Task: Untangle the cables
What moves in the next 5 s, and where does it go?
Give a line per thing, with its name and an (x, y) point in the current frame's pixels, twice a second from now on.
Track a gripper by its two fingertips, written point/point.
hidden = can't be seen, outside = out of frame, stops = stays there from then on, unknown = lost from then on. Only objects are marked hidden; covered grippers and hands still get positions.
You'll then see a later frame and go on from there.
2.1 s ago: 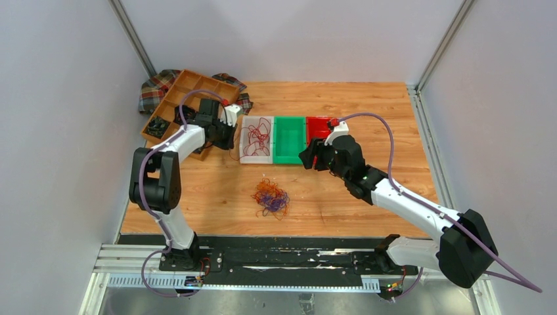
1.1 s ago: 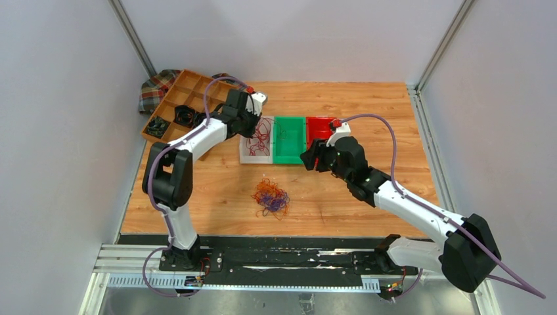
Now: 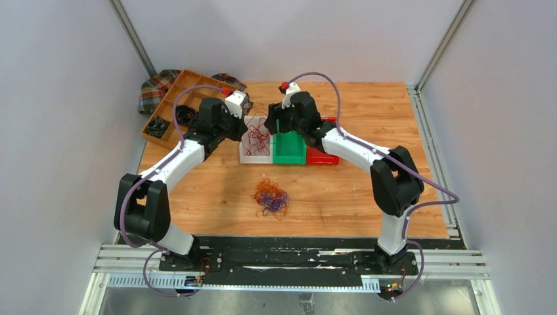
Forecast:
robot's left gripper: (247, 129)/(247, 129) (247, 131)/(247, 131) (249, 131)/(249, 131) (248, 135)/(251, 137) (248, 128)/(263, 138) (275, 130)/(283, 140) (279, 137)/(282, 142) (280, 134)/(280, 134) (264, 128)/(264, 128) (263, 129)/(267, 136) (238, 112)/(253, 130)
robot's right gripper: (265, 124)/(279, 119) (251, 142)/(258, 139) (260, 146)/(274, 140) (283, 151)/(297, 147) (289, 149)/(304, 145) (299, 151)/(315, 148) (308, 157)/(323, 154) stops

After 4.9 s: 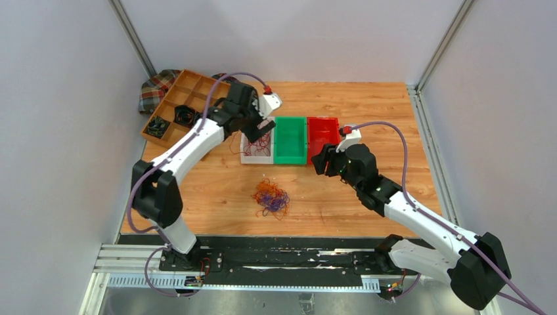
robot's left gripper: (246, 114)/(260, 133) (224, 137)/(237, 143) (233, 139)/(238, 142) (248, 136)/(248, 136) (258, 134)/(258, 134) (249, 130)/(264, 140) (246, 142)/(261, 158) (264, 179)/(268, 188) (266, 179)/(266, 179) (262, 173)/(263, 176) (258, 176)/(260, 185)
robot's right gripper: (312, 158)/(325, 156) (311, 159)/(323, 157) (312, 159)/(323, 157) (313, 160)/(323, 159) (314, 162)/(324, 161) (312, 166)/(321, 164) (300, 176)/(311, 172) (305, 184)/(316, 180) (306, 185)/(315, 181) (295, 182)/(305, 178) (298, 184)/(309, 179)

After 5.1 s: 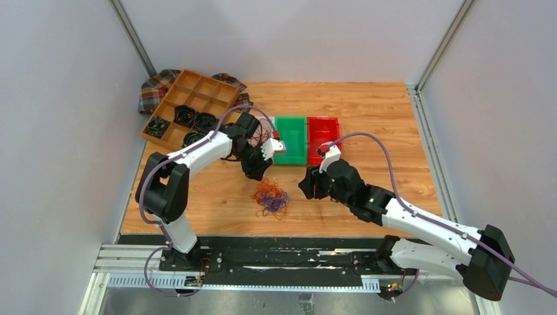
robot's left gripper: (260, 175)/(262, 180) (259, 176)/(262, 184) (263, 172)/(265, 178) (267, 177)/(267, 177) (266, 165)/(266, 165) (265, 165)/(265, 165) (265, 157)/(265, 157) (265, 147)/(265, 147) (260, 148)/(260, 148) (256, 151)/(256, 151) (256, 143)/(256, 143)
robot's right gripper: (299, 184)/(310, 180) (302, 185)/(312, 181) (302, 185)/(311, 181) (303, 185)/(311, 182) (292, 187)/(306, 180) (272, 172)/(286, 163) (270, 172)/(284, 165) (269, 172)/(283, 165) (275, 163)/(293, 154) (269, 171)/(286, 160) (263, 175)/(279, 164)

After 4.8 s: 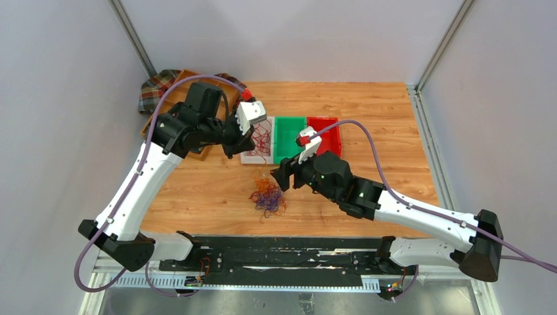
orange cable: (266, 187) (265, 182) (263, 178) (250, 164) (234, 152) (217, 143) (222, 146) (224, 147) (226, 141) (246, 159) (266, 182)
robot's left gripper: (255, 148)/(255, 148) (253, 135)/(253, 135) (240, 117)/(240, 117) (213, 89)/(213, 89) (181, 45)/(181, 45) outside outside outside outside (189, 80)/(189, 80) (241, 144)/(245, 149)
robot's right gripper: (271, 171)/(287, 160) (252, 183)/(266, 172) (247, 182)/(258, 175) (263, 194)/(272, 188) (271, 195)/(283, 188) (273, 190)/(288, 182) (253, 169)/(267, 157) (232, 171)/(241, 160) (232, 165)/(233, 164) (255, 145)/(255, 145) (260, 145)/(260, 145)

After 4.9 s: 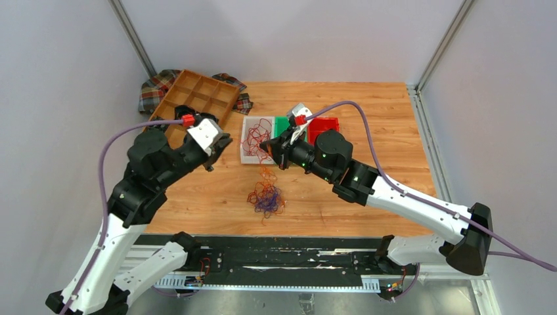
robot's left gripper: (231, 136)/(234, 139) (253, 152)/(257, 161) (258, 151)/(263, 164) (260, 157)/(260, 157) (260, 158)/(264, 170) (262, 153)/(265, 158) (263, 158)/(263, 158) (255, 155)/(255, 155) (249, 138)/(249, 138) (232, 113)/(232, 113) (230, 111)/(230, 111)
robot's right gripper: (260, 144)/(261, 144) (259, 148)/(260, 148) (258, 151)/(258, 150) (261, 154)/(261, 154) (262, 156)/(263, 155) (264, 156)/(265, 155) (264, 156)/(265, 156) (262, 164)/(270, 154) (245, 160)/(254, 147) (257, 173)/(261, 169) (264, 166)/(275, 154)

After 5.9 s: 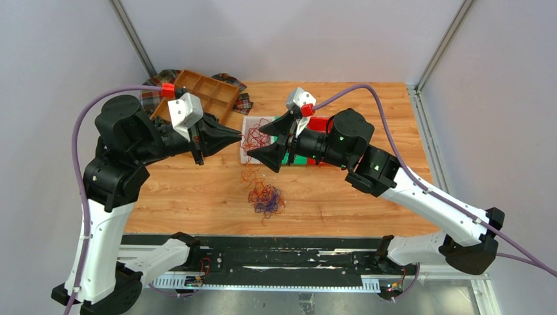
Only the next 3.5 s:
orange cable: (260, 180) (260, 179) (260, 177) (258, 172) (251, 160) (248, 145) (250, 129) (253, 113)
robot's left gripper: (242, 136)/(242, 136) (243, 140)/(243, 140) (246, 140)/(246, 140) (238, 126)/(238, 126) (219, 111)/(219, 111) (184, 50)/(184, 50) outside (195, 18)/(195, 18)
robot's right gripper: (247, 152)/(257, 131) (241, 139)/(253, 122) (234, 142)/(244, 129) (247, 159)/(250, 156) (267, 172)/(267, 171) (284, 189)/(284, 189) (287, 194)/(287, 194) (282, 186)/(295, 179)

